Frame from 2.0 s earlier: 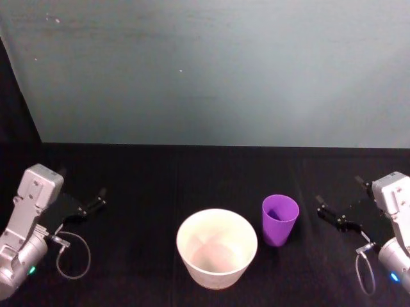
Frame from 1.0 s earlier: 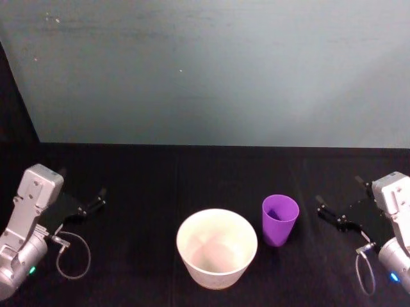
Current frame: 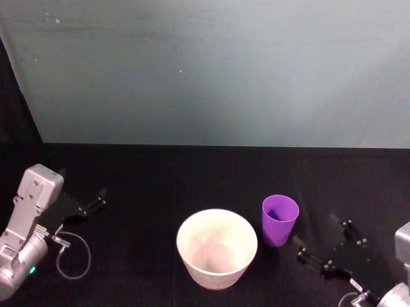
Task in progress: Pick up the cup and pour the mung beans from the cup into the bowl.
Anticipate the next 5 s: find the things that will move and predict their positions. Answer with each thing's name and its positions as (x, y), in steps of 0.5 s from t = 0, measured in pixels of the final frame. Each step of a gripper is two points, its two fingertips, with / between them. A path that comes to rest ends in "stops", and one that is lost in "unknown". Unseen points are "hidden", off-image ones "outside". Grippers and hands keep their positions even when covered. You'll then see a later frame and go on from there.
purple plastic cup: (279, 220) (279, 220) (279, 220) (279, 220) (279, 220) (279, 220) (280, 220) (281, 219) (285, 209) (292, 193) (312, 159)
robot's right gripper: (296, 243)/(330, 221) (277, 243)/(308, 223) (269, 231)/(300, 213) (263, 224)/(293, 207) (259, 221)/(289, 203) (260, 218)/(290, 200) (260, 219)/(290, 201) (263, 216)/(286, 202) (263, 216)/(286, 202) (274, 191)/(298, 174) (292, 155)/(319, 139)

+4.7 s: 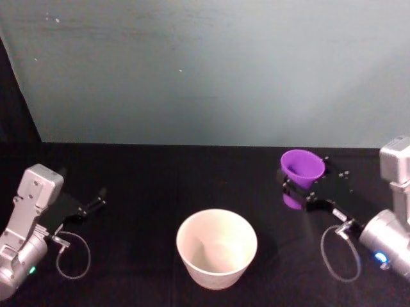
purple plastic cup: (300, 178) (313, 157) (315, 154) stops
robot's right gripper: (282, 175)/(307, 159) (294, 149)/(321, 133) stops

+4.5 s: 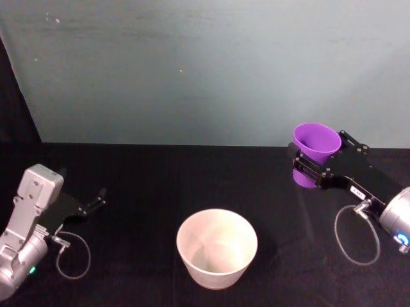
purple plastic cup: (315, 154) (315, 154) (315, 154) (315, 154) (315, 154) (315, 154) (315, 154) (315, 146) (291, 145) (263, 166) (265, 182)
robot's right gripper: (294, 150)/(321, 134) (294, 150)/(321, 134) (294, 150)/(321, 134) (293, 150)/(321, 134) (294, 150)/(321, 134) (294, 150)/(321, 134) (294, 150)/(321, 134) (293, 142)/(321, 125) (270, 144)/(296, 125) (249, 180)/(267, 150) (252, 198)/(261, 164)

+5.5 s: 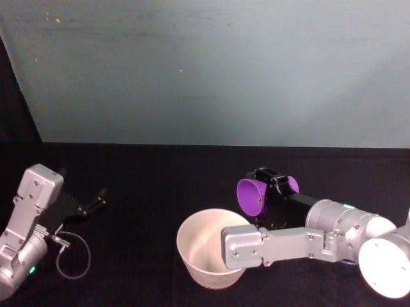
purple plastic cup: (266, 194) (261, 197) (258, 198) (257, 196) (256, 193) (255, 193) (257, 193) (270, 188) (281, 173) (287, 172) (291, 182)
green mung beans: (265, 198) (257, 203) (248, 210) (232, 229) (218, 250) (216, 255) stops
robot's right gripper: (254, 211)/(252, 178) (251, 213)/(245, 181) (250, 217)/(240, 188) (250, 214)/(238, 186) (250, 211)/(235, 186) (252, 209)/(233, 188) (254, 209)/(232, 189) (262, 205)/(252, 176) (268, 181)/(284, 149) (274, 169)/(301, 148) (272, 180)/(298, 163)

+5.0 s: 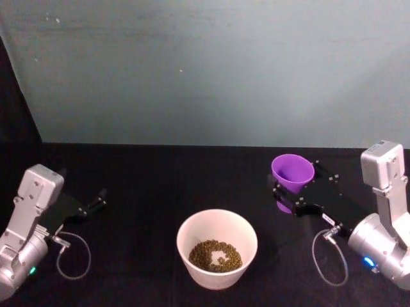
purple plastic cup: (291, 182) (291, 181) (292, 184) (289, 190) (283, 202) (279, 210) (280, 214) stops
robot's right gripper: (272, 180)/(298, 163) (272, 180)/(298, 162) (273, 182)/(298, 165) (272, 189)/(295, 172) (266, 200)/(289, 185) (263, 209)/(284, 193) (263, 211)/(285, 196) (260, 214)/(288, 194) (261, 210)/(290, 191) (267, 195)/(299, 176) (289, 185)/(326, 170)

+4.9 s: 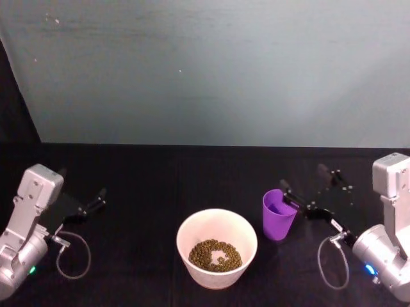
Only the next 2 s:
robot's right gripper: (284, 186)/(320, 170) (305, 185)/(345, 170) (309, 187)/(349, 172) stops

